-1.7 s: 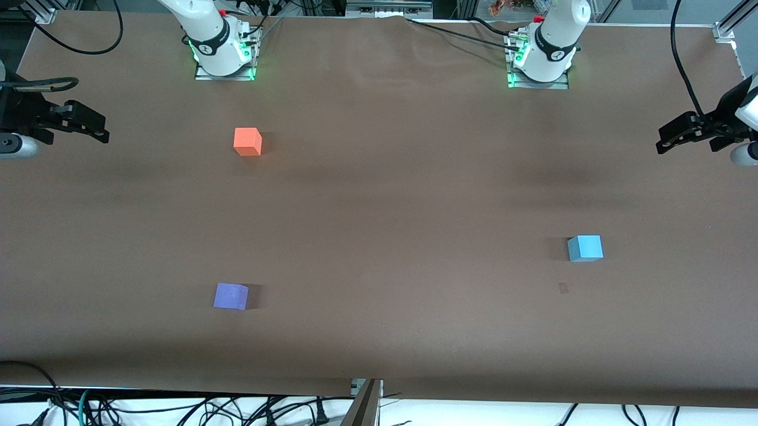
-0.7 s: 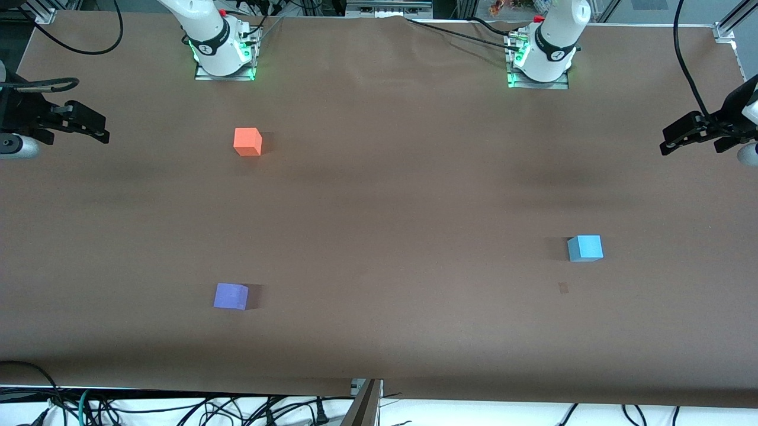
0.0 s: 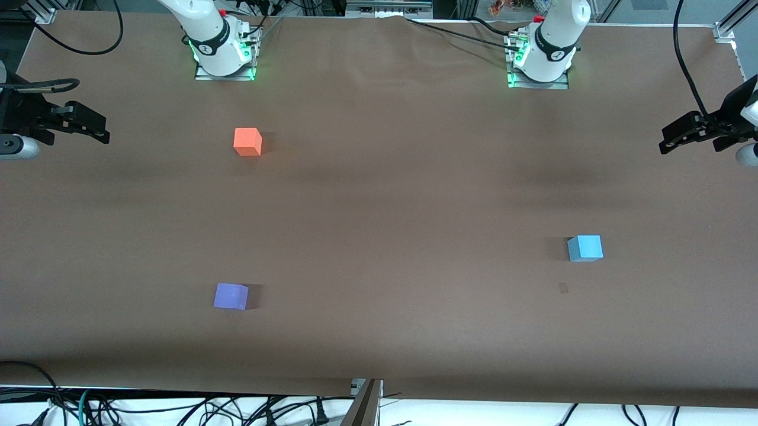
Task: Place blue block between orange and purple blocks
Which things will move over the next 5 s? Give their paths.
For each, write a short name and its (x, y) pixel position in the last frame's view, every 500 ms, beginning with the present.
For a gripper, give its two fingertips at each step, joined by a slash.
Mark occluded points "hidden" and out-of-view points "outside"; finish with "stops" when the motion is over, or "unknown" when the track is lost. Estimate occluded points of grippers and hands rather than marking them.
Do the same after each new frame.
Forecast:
light blue block: (585, 248) (585, 248) (585, 248) (585, 248) (585, 248) (585, 248) (585, 248) (571, 248) (537, 246) (447, 234) hidden
robot's left gripper: (663, 149)/(713, 146) (663, 150)/(712, 146) (664, 149)/(714, 146) (644, 181)/(688, 178) (588, 225)/(622, 223) (570, 244)/(601, 242) (573, 251)/(604, 248) (575, 253)/(594, 251) (532, 249)/(551, 250) (425, 231)/(444, 228) (354, 212)/(373, 210)

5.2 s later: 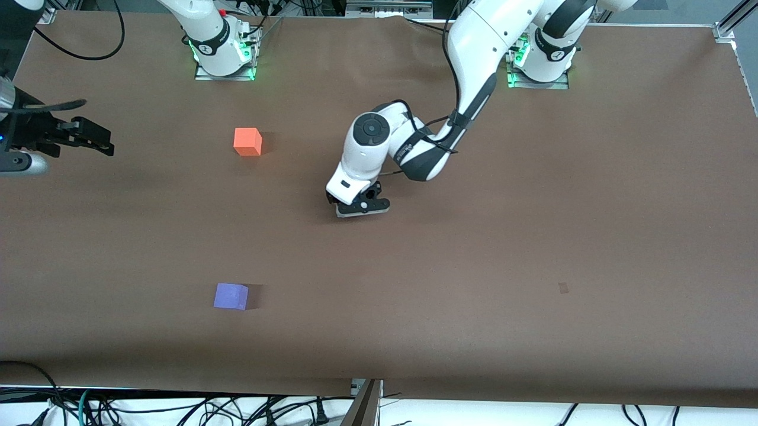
light blue block: hidden (339, 204) (339, 204) (339, 204) (339, 204) (339, 204) (339, 204) (339, 204) (310, 210) (269, 219) (236, 219)
robot's left gripper: (337, 203)/(357, 201) (325, 196)/(356, 194) (385, 215)/(420, 206) (492, 203)/(533, 193) (611, 154)/(656, 148) (620, 160)/(665, 153) (634, 156)/(683, 153) (637, 152)/(686, 150) (631, 152)/(680, 151) stops
robot's right gripper: (61, 153)/(110, 151) (73, 163)/(120, 161) (92, 183)/(135, 184) (173, 204)/(209, 213) (250, 205)/(283, 219) (306, 203)/(335, 218) (320, 201)/(348, 214) (322, 198)/(350, 210) (327, 204)/(345, 211) (254, 217)/(276, 221) (220, 219)/(242, 220)

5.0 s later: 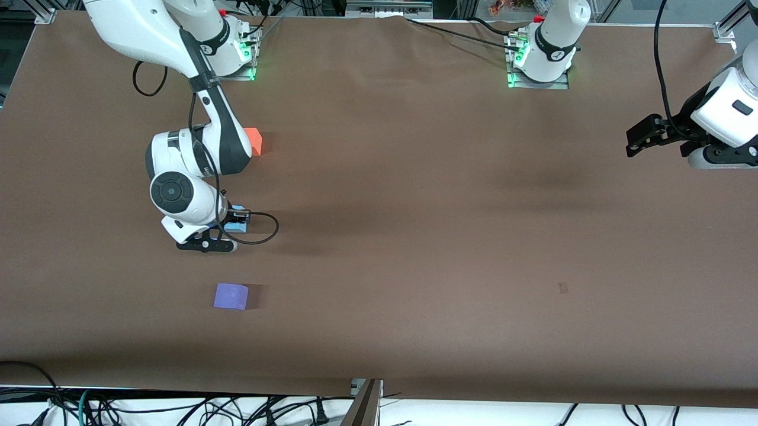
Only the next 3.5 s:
robot's right gripper: (220, 219)/(241, 220) (223, 217)/(243, 218) (199, 223)/(234, 223) (157, 204)/(199, 204) (95, 166)/(145, 169) (46, 132)/(97, 137) (53, 129)/(103, 130) (57, 125)/(107, 126)

